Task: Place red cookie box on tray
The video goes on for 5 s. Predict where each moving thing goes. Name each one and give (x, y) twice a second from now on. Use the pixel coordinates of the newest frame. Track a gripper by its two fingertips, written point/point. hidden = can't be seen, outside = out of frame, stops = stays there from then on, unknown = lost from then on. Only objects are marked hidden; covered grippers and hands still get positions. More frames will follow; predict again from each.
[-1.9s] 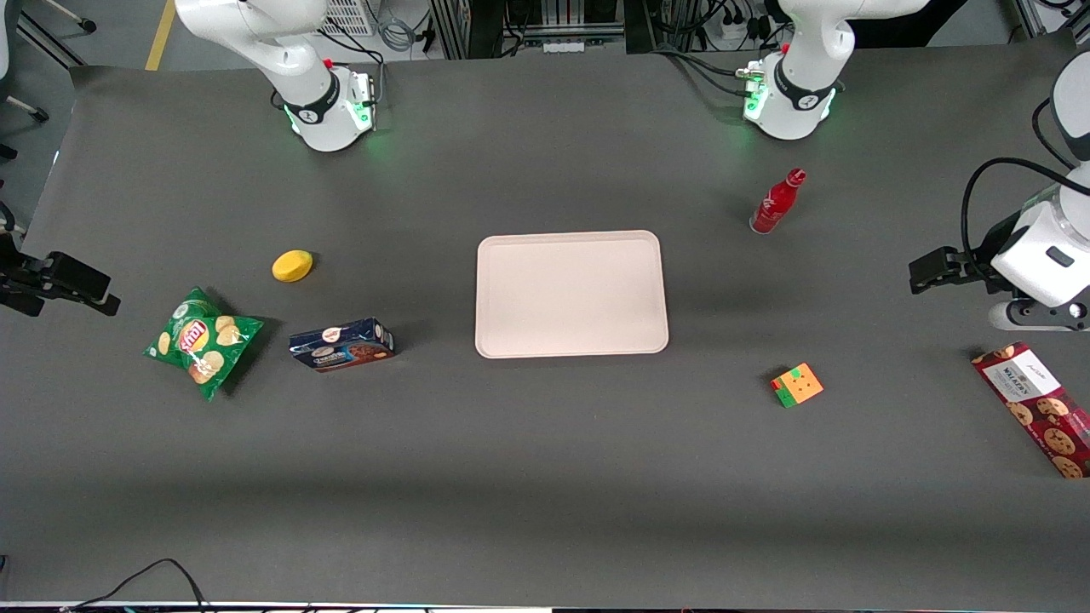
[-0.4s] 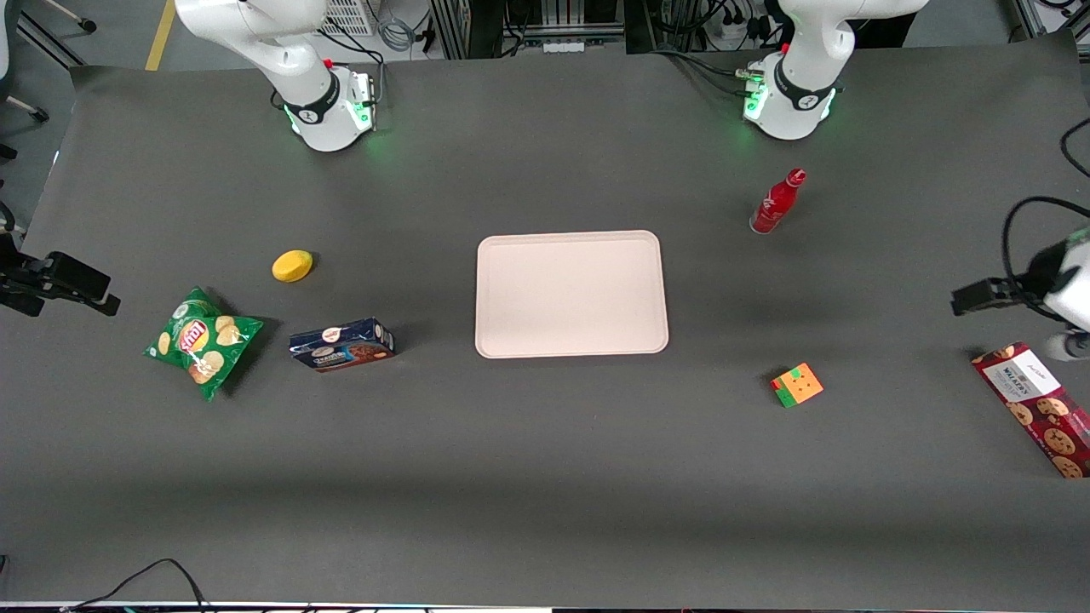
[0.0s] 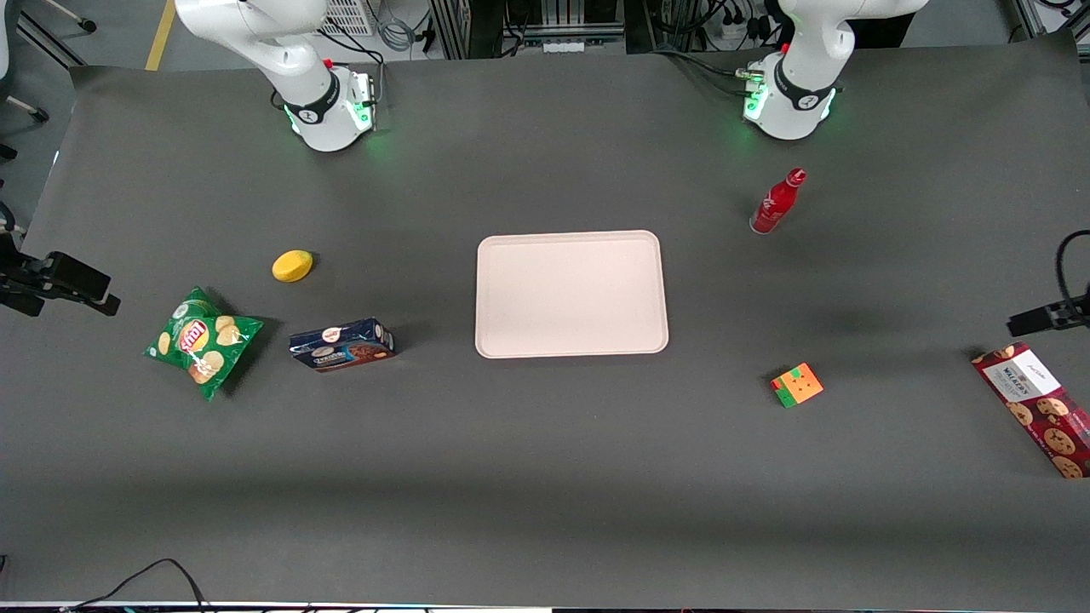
red cookie box: (1041, 410) (1041, 410) (1041, 410) (1041, 410) (1041, 410) (1041, 410) (1041, 411) (1046, 419) (1052, 414) (1056, 375) (1006, 317)
gripper: (1015, 329)/(1081, 315) (1047, 339)/outside (1070, 372)/outside (1045, 380)/outside (1041, 392)/(1086, 372) (1035, 407)/(1080, 388) (1031, 414)/(1067, 399) (1040, 417)/(1056, 414) (1038, 415)/(1053, 413) (1050, 375)/(1066, 372) (987, 320)/(1005, 317)

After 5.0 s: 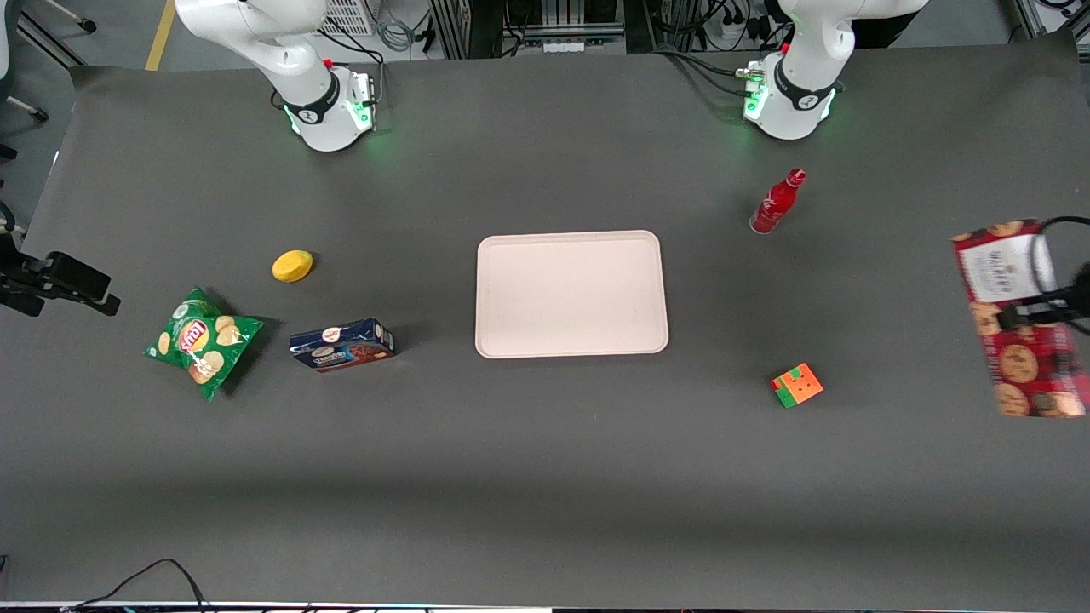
red cookie box: (1020, 318) (837, 298) (683, 282) (641, 287) (632, 293) stops
gripper: (1000, 321)/(1018, 319) (818, 299)/(835, 296) (666, 271)/(682, 270) (628, 282)/(642, 281) (624, 294)/(636, 292) (620, 292)/(632, 291) (618, 285)/(630, 284) (610, 292)/(643, 289) (596, 297)/(641, 293) (597, 302)/(649, 297) (713, 282)/(782, 284)

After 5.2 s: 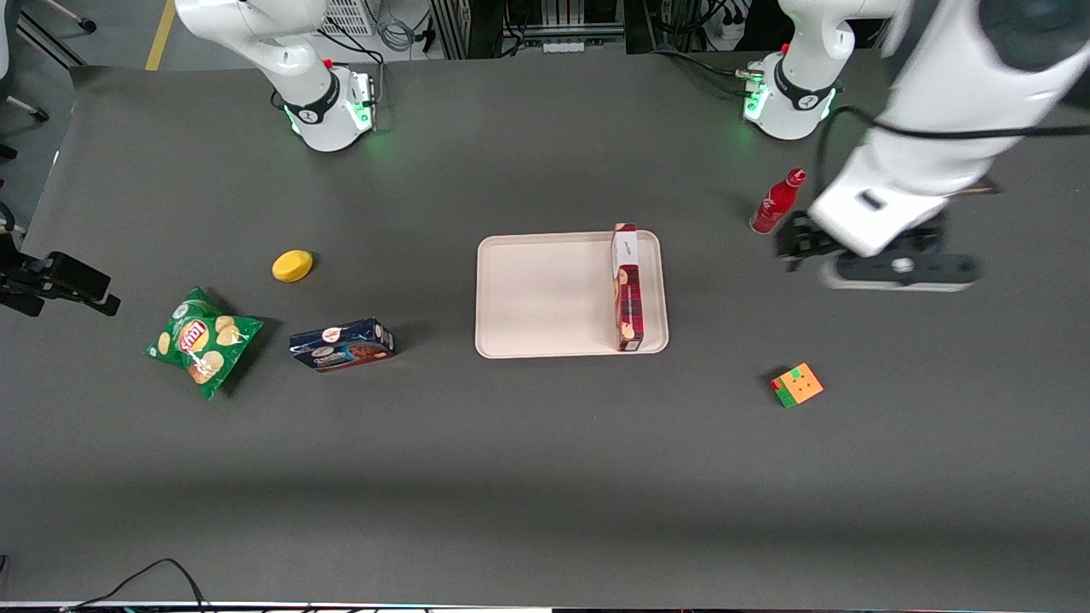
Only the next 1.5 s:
gripper: (794, 266)/(869, 267) (877, 256)/(950, 253) (865, 240)/(934, 233) (861, 266)/(930, 261)

